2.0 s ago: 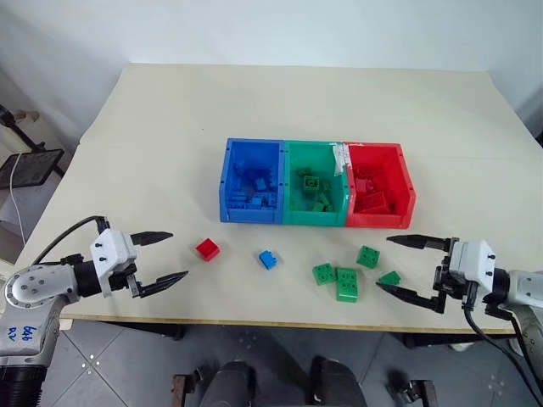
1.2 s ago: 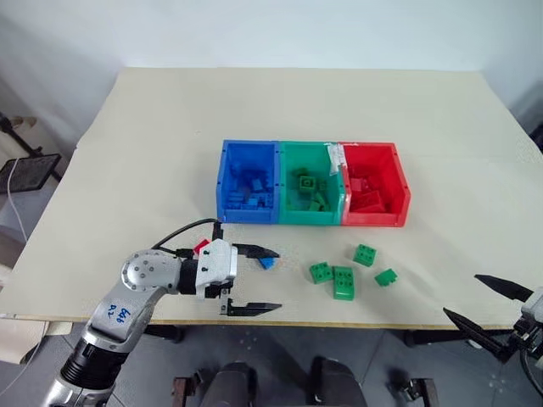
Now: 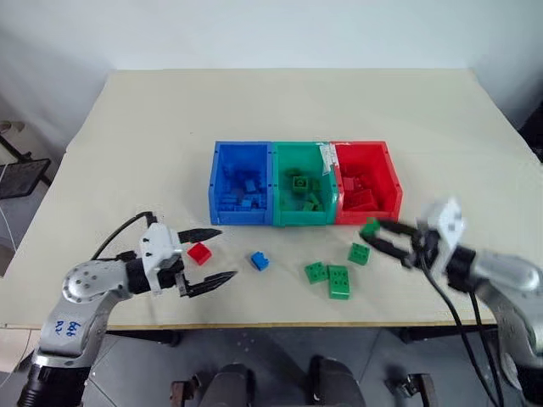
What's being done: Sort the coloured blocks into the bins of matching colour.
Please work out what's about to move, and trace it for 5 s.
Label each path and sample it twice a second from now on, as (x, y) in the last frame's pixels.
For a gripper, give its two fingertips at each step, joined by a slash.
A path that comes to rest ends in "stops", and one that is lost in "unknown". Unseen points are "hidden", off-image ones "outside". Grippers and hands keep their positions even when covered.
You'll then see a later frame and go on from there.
small green block: (370, 227) (303, 179) (300, 202) (296, 201) (300, 202) (300, 202) (299, 201) (297, 201) (297, 202) (301, 203) (292, 203)
square green block: (359, 254) (361, 257) (365, 257) (362, 256) (358, 251) (353, 248) (352, 248) (335, 216) (311, 173) (307, 185) (297, 184)
left gripper: (222, 231)/(238, 272) (206, 231)/(224, 268) (243, 228)/(255, 270) (254, 227)/(263, 269) (247, 231)/(256, 273) (246, 229)/(255, 272) (246, 229)/(255, 272) (229, 231)/(240, 272) (218, 232)/(231, 271) (260, 231)/(268, 273) (270, 242)/(275, 287)
right gripper: (373, 220)/(361, 235) (326, 146)/(303, 171) (407, 215)/(386, 252) (402, 236)/(385, 269) (373, 240)/(364, 260) (363, 241)/(356, 256) (356, 235)/(344, 255) (337, 203)/(324, 221) (341, 177)/(326, 203) (407, 241)/(394, 282) (386, 265)/(380, 307)

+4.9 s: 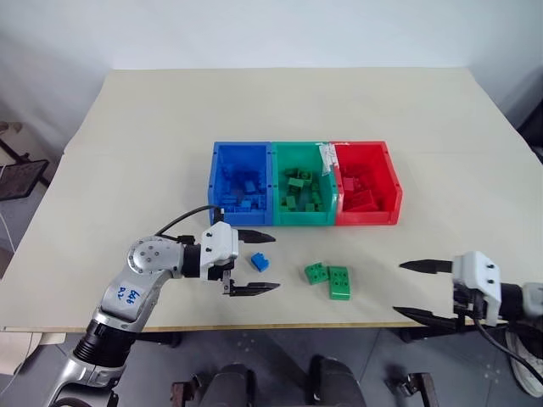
long green block: (339, 283) (344, 285) (348, 284) (341, 224) (327, 206) (314, 192) (312, 192) (312, 191) stops
square green block: (316, 273) (322, 275) (323, 275) (318, 274) (321, 275) (322, 275) (321, 274) (319, 273) (312, 271) (311, 270) (312, 253)
left gripper: (276, 240)/(280, 285) (248, 248)/(254, 293) (251, 247)/(256, 293) (244, 233)/(253, 279) (221, 226)/(233, 268) (212, 221)/(227, 261) (230, 232)/(239, 274) (234, 241)/(240, 283) (229, 244)/(234, 287) (228, 246)/(234, 289) (222, 242)/(229, 285)
right gripper: (399, 265)/(392, 308) (333, 263)/(333, 304) (337, 266)/(338, 301) (341, 208)/(327, 238) (350, 199)/(336, 232) (379, 199)/(363, 235) (354, 226)/(348, 263) (325, 244)/(326, 278) (314, 255)/(317, 274) (309, 258)/(315, 287) (311, 243)/(312, 265)

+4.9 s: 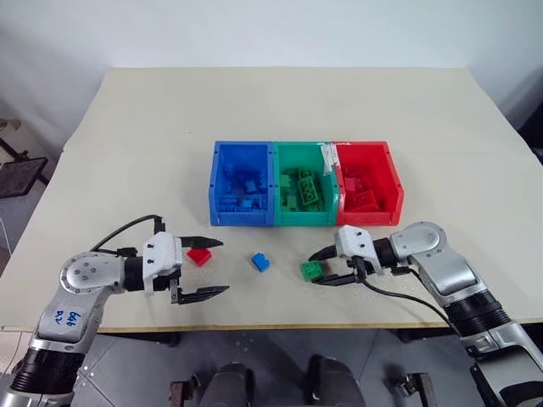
square green block: (286, 181) (285, 181) (286, 180) (289, 180) stops
long green block: (308, 191) (307, 192) (309, 191) (313, 191) stops
square green block: (311, 270) (312, 185) (293, 189) stops
blue block: (260, 262) (260, 262) (261, 263) (264, 262) (265, 260) (266, 255) (261, 180) (241, 176) stops
red block: (199, 254) (199, 255) (199, 255) (203, 254) stops
left gripper: (223, 243)/(229, 287) (218, 239)/(227, 281) (185, 229)/(199, 267) (220, 235)/(225, 278) (262, 241)/(260, 276) (276, 243)/(274, 266) (266, 167)/(271, 188) (236, 155)/(258, 189) (125, 206)/(151, 237) (122, 242)/(143, 276) (176, 245)/(192, 269)
right gripper: (308, 259)/(311, 282) (322, 177)/(312, 197) (332, 186)/(321, 223) (364, 226)/(356, 270) (380, 258)/(373, 304) (381, 262)/(372, 308) (386, 218)/(361, 257) (375, 219)/(355, 259) (348, 223)/(339, 269) (350, 236)/(346, 281) (351, 241)/(346, 286)

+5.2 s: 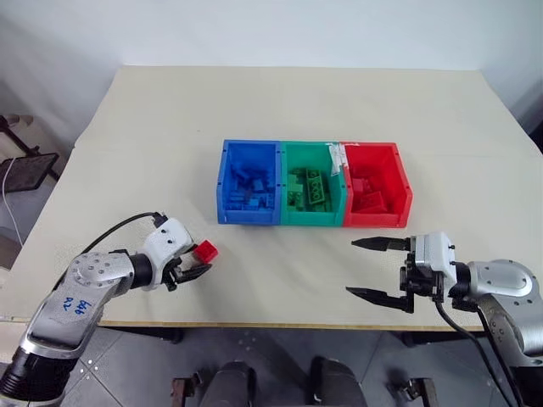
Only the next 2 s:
red block: (205, 252) (222, 243) (338, 176) (370, 173) (348, 168)
left gripper: (198, 246)/(212, 265) (216, 237)/(228, 254) (331, 172)/(346, 188) (370, 163)/(384, 181) (311, 169)/(319, 212)
right gripper: (351, 242)/(345, 287) (363, 242)/(352, 284) (456, 232)/(413, 259) (464, 240)/(415, 263) (423, 233)/(388, 265)

